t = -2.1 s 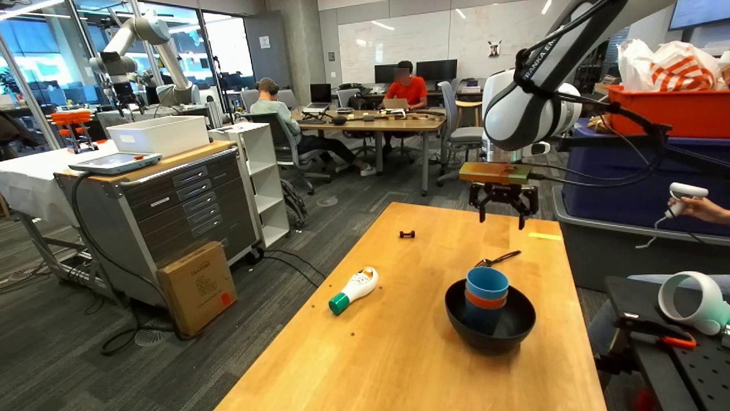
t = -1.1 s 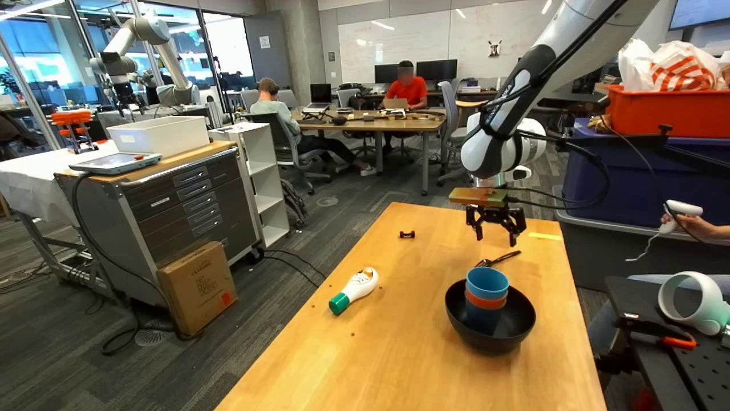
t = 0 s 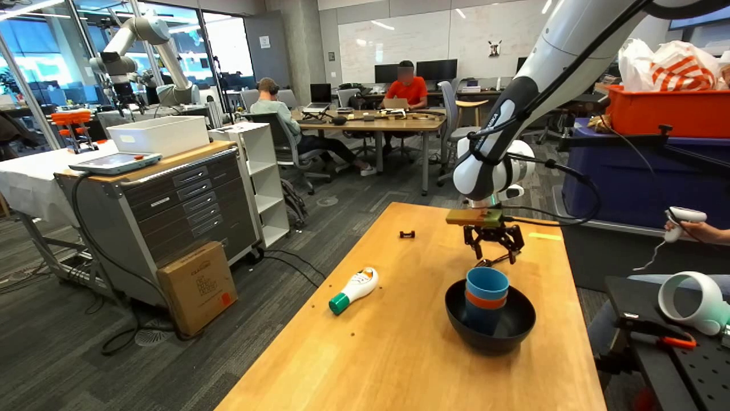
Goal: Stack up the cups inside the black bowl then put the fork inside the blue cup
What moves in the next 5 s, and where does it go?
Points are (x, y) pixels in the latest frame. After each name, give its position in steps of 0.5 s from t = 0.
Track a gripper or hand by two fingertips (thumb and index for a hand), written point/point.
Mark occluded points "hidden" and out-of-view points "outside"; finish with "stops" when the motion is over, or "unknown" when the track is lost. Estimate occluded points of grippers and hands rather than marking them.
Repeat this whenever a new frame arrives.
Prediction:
black fork: (496, 260) (496, 261) (495, 262) (493, 264) (488, 257) (495, 222) (488, 209) (481, 198) (486, 211) (486, 231) (478, 238)
operator's hand: (681, 221)/(666, 226) (681, 221)/(666, 226) (684, 218)/(669, 223) (691, 211)/(676, 214) (704, 183)/(688, 187) (726, 141)/(718, 149) outside outside outside outside outside
gripper: (514, 263)/(483, 259) (508, 266)/(487, 263) (500, 266)/(494, 265) (494, 266)/(492, 266) (491, 258)/(489, 258) (497, 224)/(494, 224) (481, 193)/(478, 194) (478, 194)/(475, 196) (489, 215)/(486, 217) (488, 235)/(485, 237) (478, 243)/(475, 244)

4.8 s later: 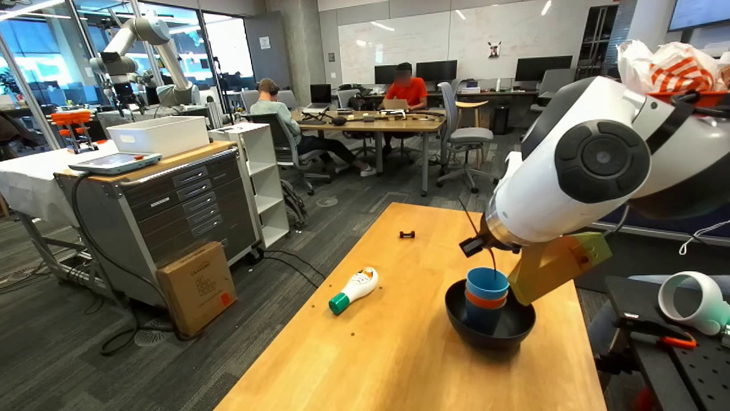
black fork: (479, 237) (476, 240) (477, 250) (479, 262) (481, 267) (462, 274) (473, 269) stops
gripper: (481, 243)/(478, 245) (477, 243)/(474, 244) (478, 255)/(475, 257) (483, 269)/(479, 272) (489, 268)/(468, 283) (491, 266)/(456, 287) (494, 258)/(457, 276) (521, 262)/(484, 283) (535, 257)/(497, 280) stops

